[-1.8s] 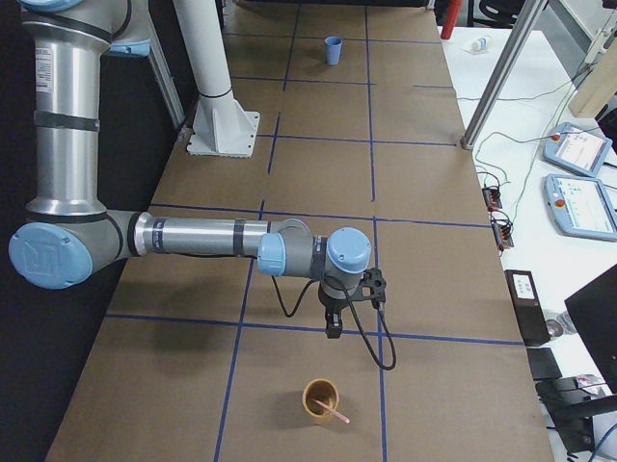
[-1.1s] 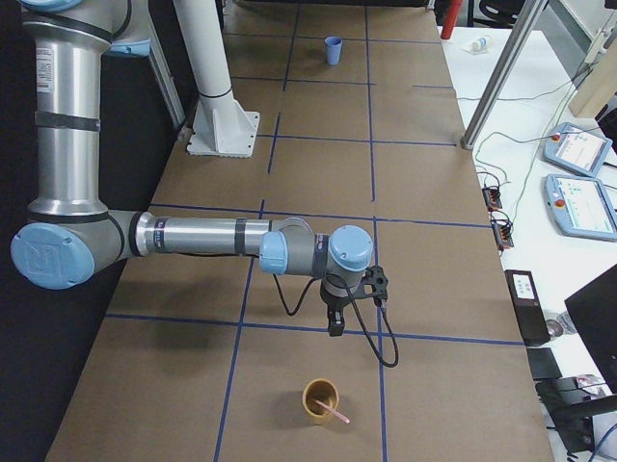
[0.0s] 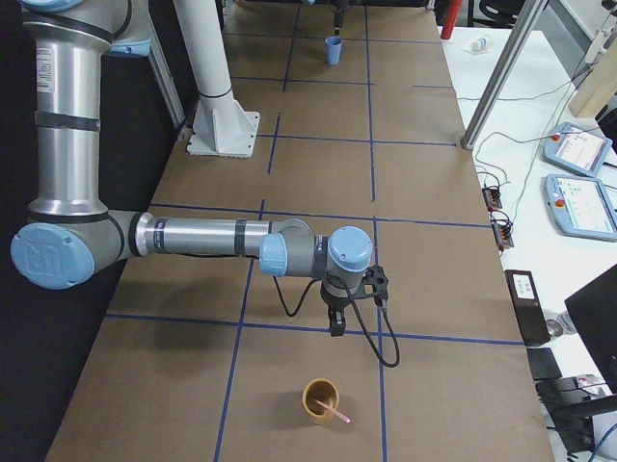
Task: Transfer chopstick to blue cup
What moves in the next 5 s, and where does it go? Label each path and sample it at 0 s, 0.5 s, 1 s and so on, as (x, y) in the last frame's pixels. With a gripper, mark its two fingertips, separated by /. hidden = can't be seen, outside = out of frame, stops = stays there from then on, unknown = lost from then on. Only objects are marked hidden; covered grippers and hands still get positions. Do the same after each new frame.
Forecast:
blue cup: (333, 50) (333, 50) (333, 51) (333, 52) (334, 72) (336, 93) (337, 114) (334, 122) (331, 129) stops
left gripper: (336, 36)/(336, 32) (333, 43)/(333, 39) (333, 44)/(333, 41) (334, 45)/(334, 42) (335, 65)/(335, 62) (336, 86)/(336, 83) (337, 106)/(337, 103) (335, 115)/(335, 111) (332, 123)/(332, 118) (333, 91)/(333, 86) (335, 68)/(335, 64)

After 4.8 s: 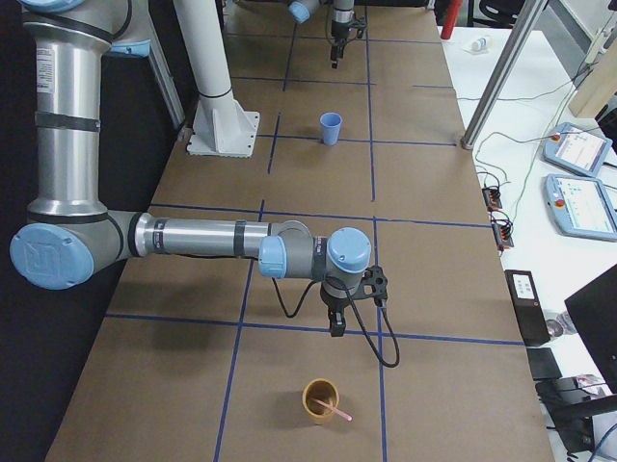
tan wooden cup: (320, 401) (320, 401) (320, 401) (320, 401) (320, 401) (320, 401) (320, 401) (320, 406) (321, 418) (321, 425) (321, 425)
right gripper: (337, 336)/(337, 326) (335, 348)/(335, 338) (332, 360)/(332, 349) (330, 372)/(330, 360) (318, 403)/(321, 392) (306, 434)/(312, 422) (315, 432)/(321, 420) (323, 430)/(329, 419) (330, 428)/(334, 420) (333, 419)/(335, 413) (336, 382)/(338, 377)

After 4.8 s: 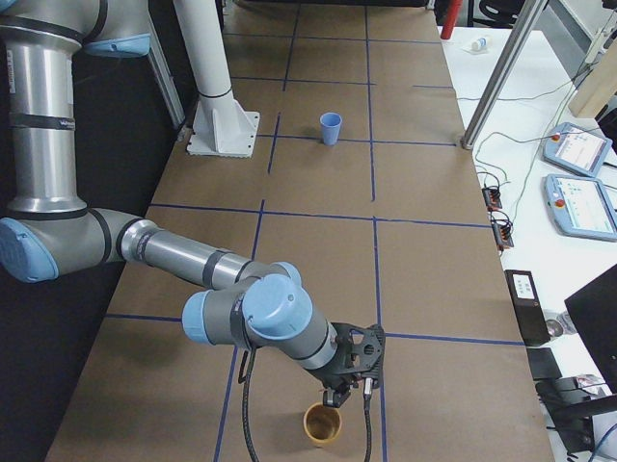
pink chopstick: hidden (352, 301) (358, 257) (360, 193) (355, 137) (351, 103) (348, 97) (343, 104) (340, 111) (339, 119) hidden
right gripper: (332, 405)/(334, 400) (344, 333)/(346, 329) (362, 258)/(363, 253) (368, 192)/(368, 188) (360, 138)/(360, 133) (354, 105)/(353, 102) (350, 99)/(349, 95) (347, 104)/(346, 100) (344, 108)/(343, 104) (342, 112)/(341, 107) (351, 130)/(352, 124)

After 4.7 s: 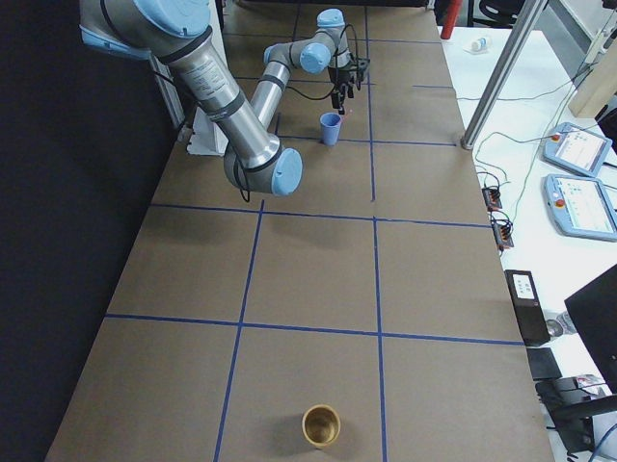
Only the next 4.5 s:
right gripper: (341, 114)/(340, 108) (358, 141)/(359, 135) (374, 168)/(378, 163) (369, 212)/(374, 206) (345, 272)/(348, 265) (322, 331)/(324, 322) stops

